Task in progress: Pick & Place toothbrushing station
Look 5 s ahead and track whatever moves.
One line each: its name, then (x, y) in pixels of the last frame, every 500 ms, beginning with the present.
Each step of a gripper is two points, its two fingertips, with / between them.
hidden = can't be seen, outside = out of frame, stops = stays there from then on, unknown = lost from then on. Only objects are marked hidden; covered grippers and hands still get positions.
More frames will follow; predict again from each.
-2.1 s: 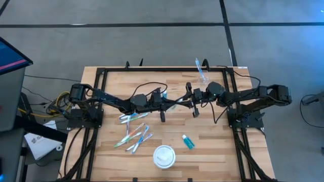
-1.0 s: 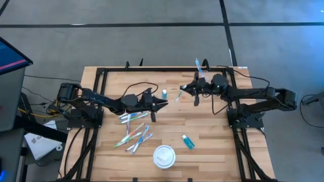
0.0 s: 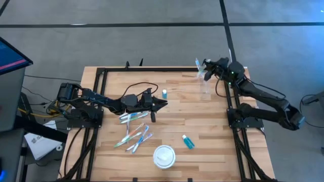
robot's left gripper: (167, 102)/(168, 103) (167, 102)/(168, 103) (167, 102)/(168, 103) (167, 102)/(168, 103) (167, 102)/(168, 103) (167, 102)/(168, 104) (167, 102)/(168, 104) (167, 102)/(168, 104) (167, 102)/(168, 104) (167, 104)/(167, 105) (157, 109)/(158, 110)
robot's right gripper: (205, 61)/(205, 61) (210, 60)/(210, 60) (209, 61)/(209, 61) (207, 63)/(207, 62) (206, 65)/(207, 64) (204, 66)/(206, 65) (202, 67)/(206, 65) (202, 69)/(205, 67) (202, 69)/(206, 67) (202, 76)/(205, 73) (195, 90)/(196, 87)

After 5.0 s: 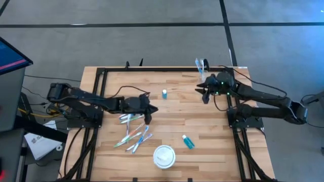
purple and white toothbrush: (128, 128) (128, 128) (128, 128) (128, 128) (128, 128) (129, 128) (129, 127) (133, 122) (143, 113) (150, 105) (160, 101)
robot's left gripper: (157, 109)/(158, 110) (141, 118)/(142, 119) (134, 121)/(136, 123) (128, 121)/(130, 122) (128, 122)/(130, 123) (128, 121)/(130, 122) (131, 122)/(132, 123) (136, 117)/(136, 117) (146, 107)/(146, 108) (151, 100)/(152, 101) (161, 97)/(161, 98)
robot's right gripper: (195, 90)/(196, 87) (189, 96)/(190, 93) (189, 96)/(190, 93) (189, 96)/(190, 93) (188, 96)/(189, 92) (188, 96)/(189, 92) (188, 96)/(189, 92) (188, 96)/(189, 92) (188, 95)/(189, 92) (183, 96)/(183, 93) (180, 97)/(180, 93)

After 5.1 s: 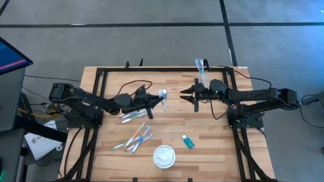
purple and white toothbrush: (163, 101) (170, 101) (177, 101) (177, 101) (177, 101) (177, 101) (179, 99) (187, 88) (194, 77) (201, 69) (204, 68)
robot's left gripper: (164, 97)/(164, 98) (176, 97)/(176, 97) (179, 96)/(179, 96) (179, 96)/(179, 97) (179, 96)/(179, 97) (179, 97)/(179, 98) (173, 93)/(174, 96) (168, 99)/(168, 102) stops
robot's right gripper: (180, 97)/(180, 93) (180, 99)/(180, 95) (180, 101)/(180, 97) (180, 102)/(180, 98) (175, 103)/(174, 99) (174, 102)/(174, 101) (175, 99)/(175, 99) (183, 83)/(184, 82) (194, 71)/(194, 71) (199, 66)/(199, 66) (201, 68)/(201, 68)

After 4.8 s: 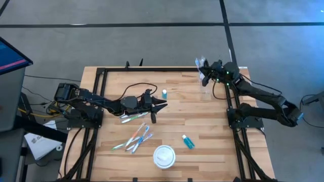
purple and white toothbrush: (202, 68) (207, 68) (209, 67) (207, 69) (206, 72) (205, 74) (204, 75) (203, 75) (202, 75) stops
robot's right gripper: (199, 68)/(200, 67) (205, 66)/(206, 65) (208, 65)/(208, 65) (206, 66)/(207, 66) (203, 69)/(204, 69) (202, 71)/(203, 70) stops

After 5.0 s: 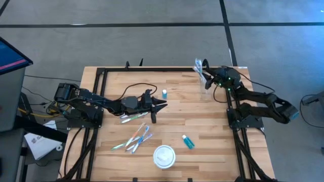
pink and white toothbrush: (132, 111) (132, 111) (132, 111) (132, 111) (132, 111) (132, 111) (132, 111) (132, 111) (133, 111) (136, 109) (146, 103)
robot's left gripper: (167, 102)/(167, 104) (165, 104)/(165, 106) (151, 103)/(152, 105) (143, 101)/(144, 103) (139, 102)/(141, 104) (135, 104)/(138, 108) (132, 106)/(135, 110) (133, 108)/(134, 111) (133, 109)/(133, 110) (137, 107)/(137, 107) (149, 100)/(149, 100)
robot's right gripper: (202, 73)/(205, 70) (194, 86)/(196, 82) (191, 98)/(191, 94) (190, 102)/(190, 98) stops

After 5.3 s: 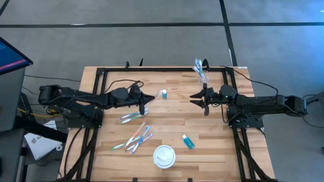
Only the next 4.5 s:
pink and white toothbrush: (152, 100) (167, 100) (175, 100) (178, 100) (181, 99) (183, 99) (184, 98) stops
robot's left gripper: (155, 97)/(155, 97) (168, 98)/(168, 98) (181, 97)/(181, 97) (184, 98)/(184, 98) (184, 96)/(184, 96) (184, 95)/(184, 95) (187, 95)/(187, 95) stops

